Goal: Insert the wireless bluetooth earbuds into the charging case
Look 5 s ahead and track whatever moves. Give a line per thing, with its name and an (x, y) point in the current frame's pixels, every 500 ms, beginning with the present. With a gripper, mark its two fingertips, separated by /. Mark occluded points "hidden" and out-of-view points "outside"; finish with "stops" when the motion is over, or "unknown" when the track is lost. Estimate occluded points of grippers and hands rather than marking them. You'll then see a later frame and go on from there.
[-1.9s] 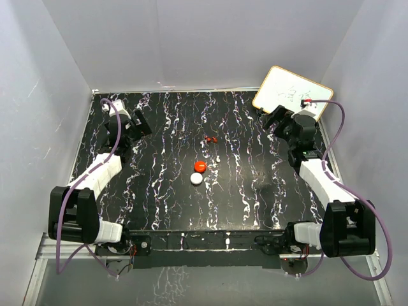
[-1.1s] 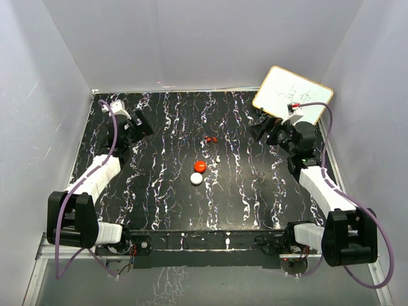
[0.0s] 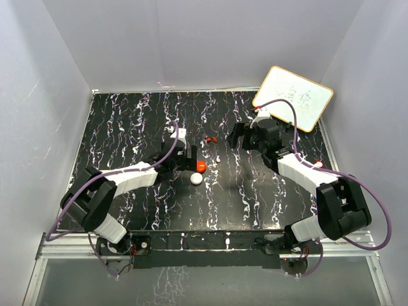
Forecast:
red charging case: (200, 166) (200, 166) (199, 165) (197, 164) (194, 163) (193, 163) (194, 163) (194, 163) (194, 163) hidden (193, 152)
robot's left gripper: (179, 159)/(197, 162) (187, 165)/(205, 169) (184, 163)/(202, 167) (178, 162)/(196, 165) (161, 151)/(178, 150) (155, 154)/(175, 151) (154, 157)/(174, 154) (154, 157)/(173, 153) (155, 157)/(173, 153) (159, 158)/(176, 155) (175, 155)/(185, 154)
robot's right gripper: (227, 138)/(245, 137) (228, 137)/(246, 137) (228, 138)/(246, 137) (223, 141)/(241, 139) (202, 153)/(217, 147) (189, 163)/(204, 154) (188, 169)/(201, 159) (190, 167)/(200, 158) (190, 165)/(196, 157) (190, 165)/(195, 158) (192, 159)/(197, 152)

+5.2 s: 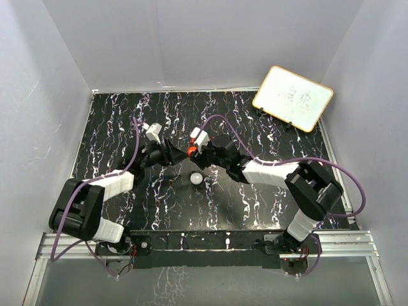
red charging case: (193, 152) (193, 150) (192, 151) (191, 152) (190, 153) (190, 152) (190, 152) (189, 151) (191, 149) (195, 148) (200, 145)
robot's left gripper: (182, 155)/(188, 155) (187, 154)/(191, 155) (189, 155)/(192, 155) (191, 155)/(193, 155) (191, 155)/(194, 156) (190, 155)/(194, 155) (190, 154)/(193, 155) (190, 155)/(192, 155) (190, 154)/(192, 154) (194, 151)/(195, 152) (200, 146)/(200, 147)
robot's right gripper: (191, 157)/(195, 149) (190, 156)/(194, 148) (190, 157)/(195, 149) (186, 161)/(190, 153) (186, 160)/(190, 152) (186, 159)/(191, 151) (186, 158)/(191, 150) (187, 157)/(191, 149) (186, 158)/(194, 145) (212, 136)/(223, 126) (206, 145)/(212, 139)

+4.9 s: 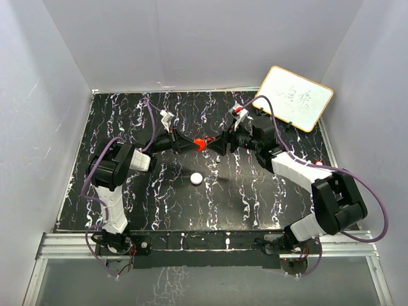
robot's right gripper: (208, 145)/(214, 138) (204, 145)/(208, 140) (203, 143)/(205, 141) (203, 143)/(205, 141) (202, 142)/(204, 141) (202, 142)/(203, 141) (202, 141)/(202, 141) (203, 141)/(203, 141) (203, 139)/(203, 139) (203, 139)/(203, 139) (204, 133)/(205, 134)

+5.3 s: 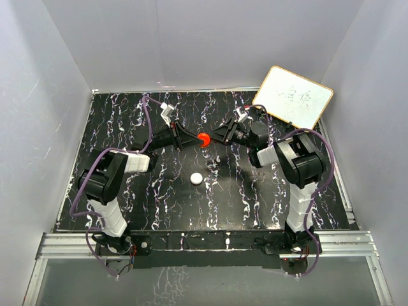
robot's right gripper: (206, 134)/(207, 135) (214, 126)/(216, 127) (210, 131)/(211, 130) (207, 133)/(209, 133) (207, 133)/(208, 132) (205, 136)/(207, 135) (206, 136)/(206, 135) (206, 135)/(206, 135) (205, 135)/(206, 134) (204, 132)/(205, 132) (203, 127)/(204, 127)

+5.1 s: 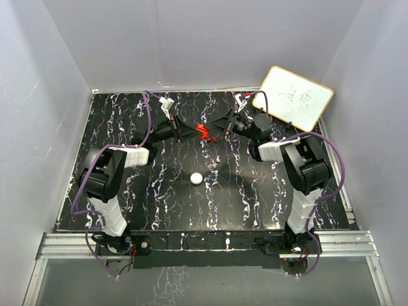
red charging case: (202, 131) (202, 131) (207, 132) (209, 133) (207, 140) stops
robot's left gripper: (203, 134)/(203, 134) (203, 133)/(203, 134) (206, 135)/(206, 136) (209, 134)/(209, 135) (207, 142)/(207, 143) (206, 146)/(206, 147) stops
robot's right gripper: (203, 127)/(203, 127) (203, 126)/(203, 126) (202, 128)/(202, 129) (201, 136)/(202, 136) (214, 126)/(215, 125) (219, 132)/(221, 132) (218, 135)/(219, 134) (212, 141)/(213, 139) (208, 142)/(209, 141) stops

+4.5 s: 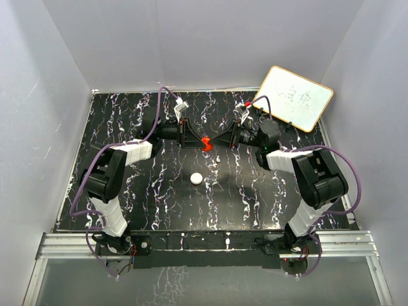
red charging case: (206, 144) (205, 142) (205, 140) (205, 138) (204, 135) (205, 133) (205, 134) (205, 134) (206, 138) stops
robot's left gripper: (206, 146)/(206, 146) (205, 145)/(204, 146) (205, 142)/(205, 143) (205, 140)/(205, 141) (204, 138)/(205, 139) (205, 135)/(205, 136) (208, 131)/(208, 133) (205, 133)/(206, 134) (206, 140)/(206, 141) stops
robot's right gripper: (208, 142)/(208, 141) (206, 140)/(206, 140) (206, 136)/(206, 137) (206, 135)/(206, 136) (206, 132)/(205, 133) (206, 129)/(205, 131) (202, 134)/(202, 135) (211, 129)/(212, 130) (215, 131)/(217, 129) (213, 136)/(215, 133) (207, 138)/(209, 135)

